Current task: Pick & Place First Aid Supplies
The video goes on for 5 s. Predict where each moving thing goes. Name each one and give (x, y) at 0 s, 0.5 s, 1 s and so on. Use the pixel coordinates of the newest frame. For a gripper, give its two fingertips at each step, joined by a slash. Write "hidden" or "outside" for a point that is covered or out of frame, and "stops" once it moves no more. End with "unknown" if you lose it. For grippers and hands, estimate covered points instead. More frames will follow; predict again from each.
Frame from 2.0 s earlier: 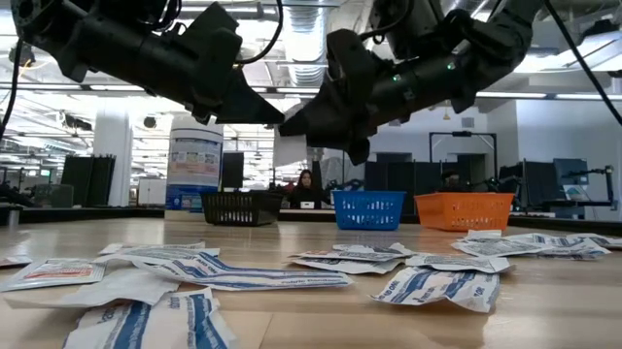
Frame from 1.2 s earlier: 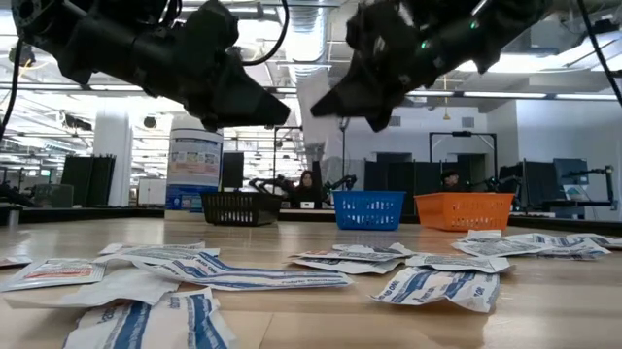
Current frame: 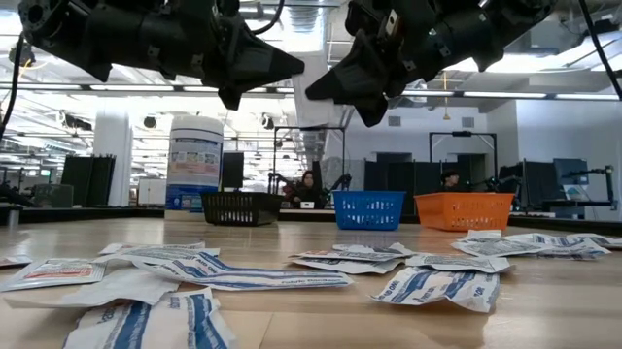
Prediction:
plain white packet: (315, 90) (316, 92) (325, 110) hidden hidden hidden hidden hidden hidden hidden hidden
right gripper: (305, 92)/(308, 98) (306, 94)/(309, 100) (317, 115)/(321, 121) (326, 126)/(331, 132) (335, 134)/(341, 141) (343, 142)/(351, 149) (352, 70)/(357, 80) (359, 45)/(362, 58) stops

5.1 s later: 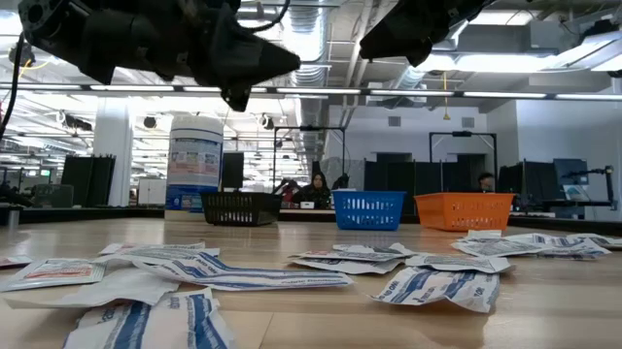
narrow packet with orange label: (153, 248) (153, 248) (153, 248) (153, 248) (153, 248) (153, 248) (155, 249) (157, 249) (162, 248) (205, 217) (223, 207)
white printed sachet: (155, 257) (155, 257) (155, 257) (155, 257) (155, 257) (150, 251) (144, 256) (139, 262) stops
large white wrapper: (105, 289) (105, 289) (105, 289) (105, 289) (105, 289) (103, 292) (92, 295) (82, 299) stops
left gripper: (299, 65)/(299, 58) (237, 155)/(239, 145) (156, 222)/(163, 212) (131, 238)/(140, 230) (142, 244)/(150, 238) (134, 248)/(145, 240) (141, 241)/(151, 233) (149, 234)/(157, 225) (153, 246)/(168, 240) (191, 207)/(195, 202) (206, 198)/(210, 192)
right gripper: (360, 44)/(362, 57) (365, 46)/(367, 61) (352, 39)/(356, 54) (355, 59)/(359, 73) (340, 87)/(346, 100) (340, 80)/(345, 93) (344, 74)/(347, 88) (347, 67)/(350, 82) (350, 73)/(354, 87) (349, 73)/(353, 87) (285, 158)/(293, 171)

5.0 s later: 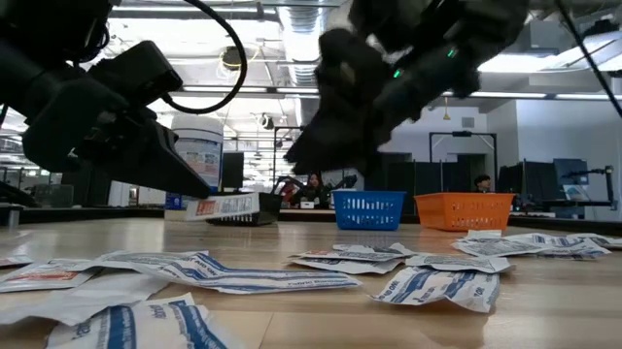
narrow packet with orange label: (223, 207) (228, 202) (250, 184) (271, 171) (311, 152) (415, 132) (462, 178) (471, 195) hidden hidden hidden
left gripper: (206, 198)/(210, 192) (212, 194)/(217, 188) (231, 178)/(235, 174) stops
right gripper: (285, 158)/(293, 171) (259, 183)/(265, 203) (255, 177)/(263, 189) (278, 165)/(285, 173) (320, 148)/(325, 152) (422, 128)/(426, 130) (462, 171)/(468, 173) (458, 174)/(467, 175) (463, 187)/(473, 187) (472, 210)/(482, 209) (481, 232)/(492, 230)

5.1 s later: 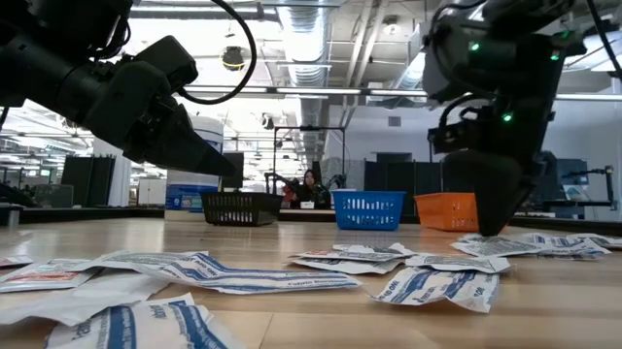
small white packet: (481, 238) (478, 238) (468, 236) (459, 235) (455, 235) (421, 214) (364, 178) hidden hidden hidden hidden
square printed wipe packet: (520, 239) (520, 239) (520, 239) (520, 239) (520, 239) (520, 239) (520, 239) (520, 239) (520, 239) (520, 239) (508, 238)
right gripper: (483, 237)/(494, 235) (478, 236)/(489, 236) (471, 236)/(482, 235) (464, 236)/(474, 235) (459, 237)/(468, 236) (424, 214)/(431, 214) (369, 175)/(374, 175) (369, 186)/(377, 182) (404, 187)/(412, 182) (438, 188)/(447, 181) (453, 192)/(462, 185)

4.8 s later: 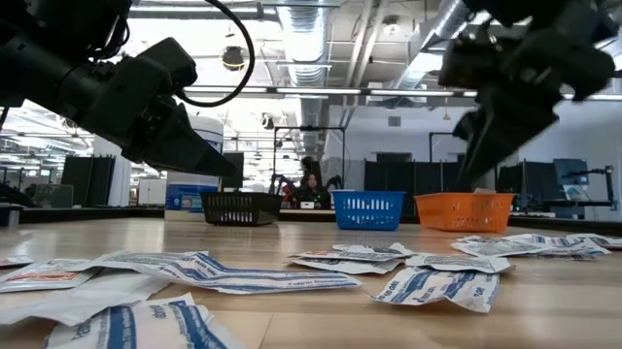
square printed wipe packet: (520, 239) (489, 235) (458, 231) (430, 229) (411, 232) (393, 236) (391, 235) (387, 233) (372, 218) (348, 183) (325, 149)
white printed sachet: (496, 247) (486, 248) (477, 248) (469, 248) stops
left gripper: (233, 175)/(236, 170) (234, 175)/(237, 169) (234, 175)/(237, 169) (234, 174)/(237, 169) (234, 174)/(237, 169) (234, 174)/(237, 169) (234, 174)/(237, 169) (234, 174)/(237, 169) (236, 171)/(239, 165) (242, 164)/(244, 158) (247, 156)/(250, 150)
right gripper: (459, 188)/(468, 180) (443, 197)/(452, 192) (428, 206)/(435, 205) (413, 214)/(419, 215) (396, 220)/(405, 221) (380, 225)/(391, 227) (368, 233)/(377, 240) (365, 233)/(371, 238) (354, 218)/(358, 223) (332, 182)/(336, 186) (311, 145)/(314, 149)

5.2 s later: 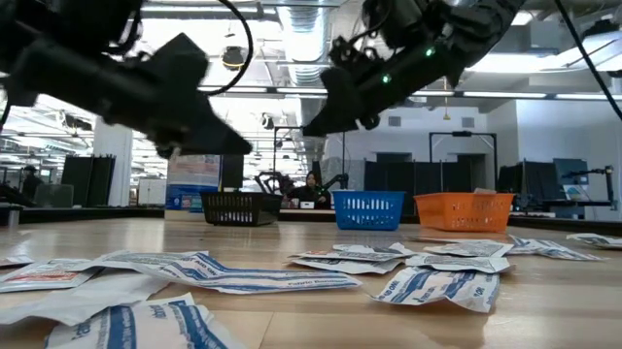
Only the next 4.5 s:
square printed wipe packet: (316, 135) (311, 125) (311, 120) (309, 120) (306, 125) (305, 118) (305, 120) (307, 118) (307, 119) (301, 133)
left gripper: (249, 153)/(252, 146) (273, 142)/(277, 131) (288, 135)/(294, 119) (292, 126)/(294, 121) (290, 131)/(292, 126) (287, 125)/(289, 119) (288, 125)/(290, 119) (288, 124)/(290, 118) (288, 124)/(290, 118) (282, 133)/(284, 128)
right gripper: (302, 131)/(305, 135) (297, 119)/(300, 124) (297, 113)/(300, 118) (295, 111)/(298, 116) (309, 93)/(313, 97) (310, 86)/(320, 98) (295, 110)/(303, 114) (294, 102)/(301, 107) (291, 98)/(296, 103) (307, 129)/(312, 133)

